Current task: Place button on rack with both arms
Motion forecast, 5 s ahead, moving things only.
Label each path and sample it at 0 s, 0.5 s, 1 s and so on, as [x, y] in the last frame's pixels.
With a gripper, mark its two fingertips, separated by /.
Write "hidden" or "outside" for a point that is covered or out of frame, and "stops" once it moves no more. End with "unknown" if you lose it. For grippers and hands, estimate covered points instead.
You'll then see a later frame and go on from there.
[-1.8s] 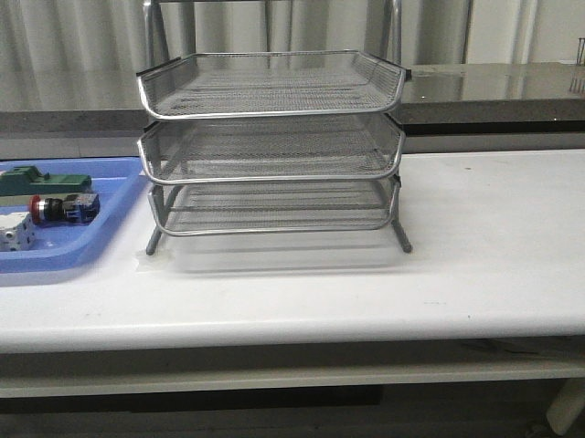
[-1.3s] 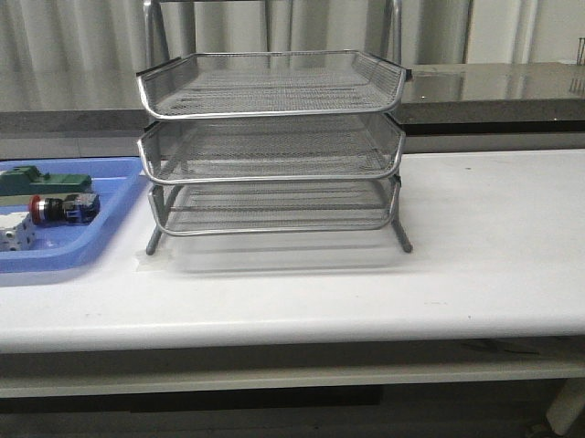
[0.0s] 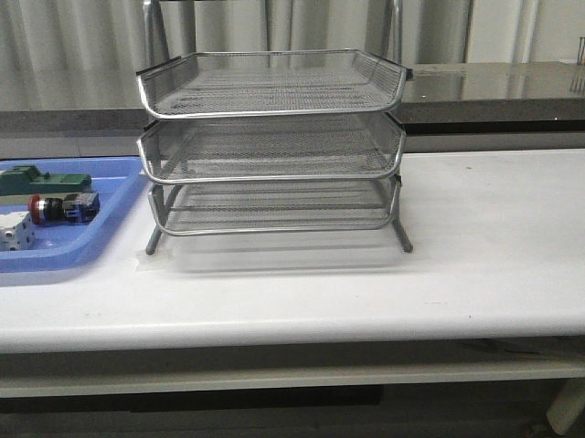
silver mesh rack tray: [271, 147] [271, 147] [271, 147] [271, 147] [271, 147] [271, 147] [270, 147] [269, 150] [267, 158] [266, 170] [265, 177]
robot's right gripper: outside [561, 152]/[561, 152] [470, 134]/[482, 149] [412, 165]/[427, 194] [384, 153]/[397, 181] [371, 160]/[382, 184] [371, 168]/[375, 179] [370, 171]/[374, 181] [372, 193]/[375, 204] [385, 230]/[390, 242] [394, 264]/[399, 278]

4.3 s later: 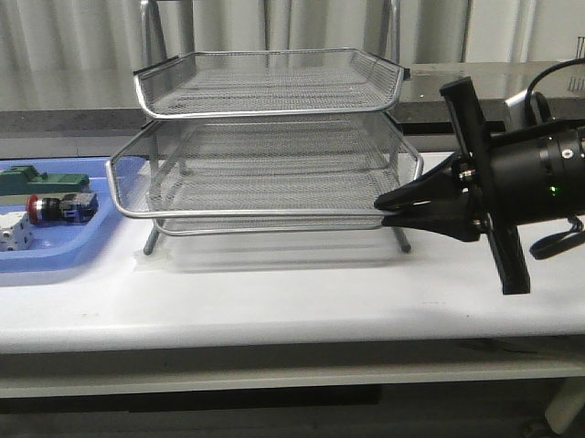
silver mesh rack tray: [266, 167] [265, 174] [264, 182] stops
robot's right gripper: [380, 213]/[384, 225] [393, 257]/[398, 272] [394, 262]/[399, 277] [394, 241]/[411, 281] [400, 217]/[419, 262] [450, 199]/[479, 243] outside outside outside outside outside

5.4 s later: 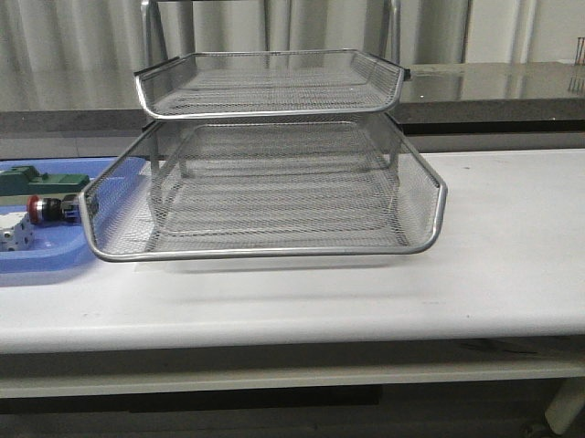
red-capped push button switch: [64, 208] [64, 208] [64, 208] [64, 208] [64, 208] [64, 208] [64, 208] [64, 208] [63, 208] [54, 174] [42, 123]
robot's left gripper: outside outside outside outside [4, 121]/[30, 154] [56, 152]/[75, 182] [66, 185]/[83, 215] [69, 207]/[83, 238] [72, 216]/[80, 233] [66, 209]/[73, 224] [38, 77]/[51, 91]

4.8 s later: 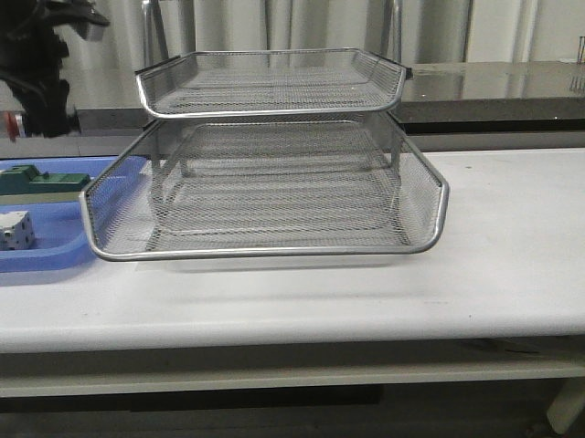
red-capped push button switch: [42, 123] hidden hidden hidden [268, 38] [260, 86] [252, 133] [245, 173] [245, 180] stops
robot's left gripper: [48, 135]/[59, 148] outside outside outside [283, 66]/[296, 77] [256, 143]/[265, 159] [269, 176]/[278, 193] [269, 173]/[281, 197] [260, 141]/[273, 164] outside/[160, 3] outside

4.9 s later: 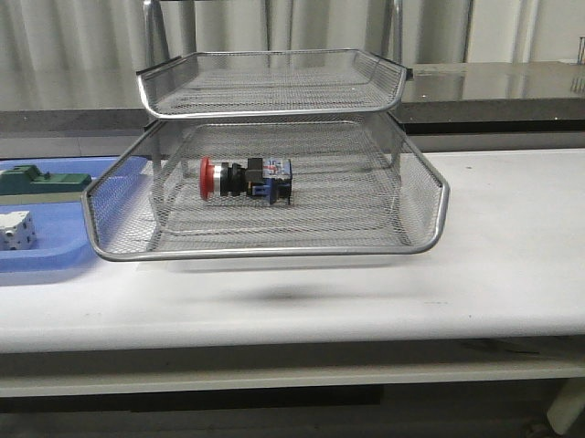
robot's right gripper: outside outside outside outside outside outside outside [554, 119]/[554, 119] [403, 235]/[403, 235] [340, 320]/[340, 320] [335, 308]/[335, 308]

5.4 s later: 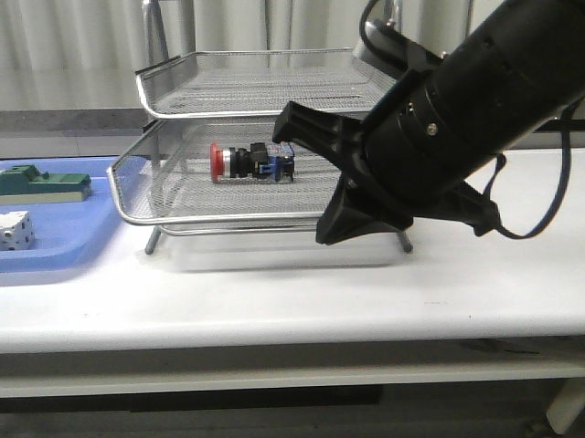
red-capped push button switch: [252, 162] [254, 147] [255, 139] stops
silver mesh rack tray: [267, 169] [269, 155] [270, 147] stops
robot's right gripper: [325, 235]/[325, 235] [300, 206]/[300, 206] [288, 193]/[288, 193] [294, 205]/[294, 205] [290, 141]/[290, 141] [435, 118]/[435, 118] outside outside outside outside outside

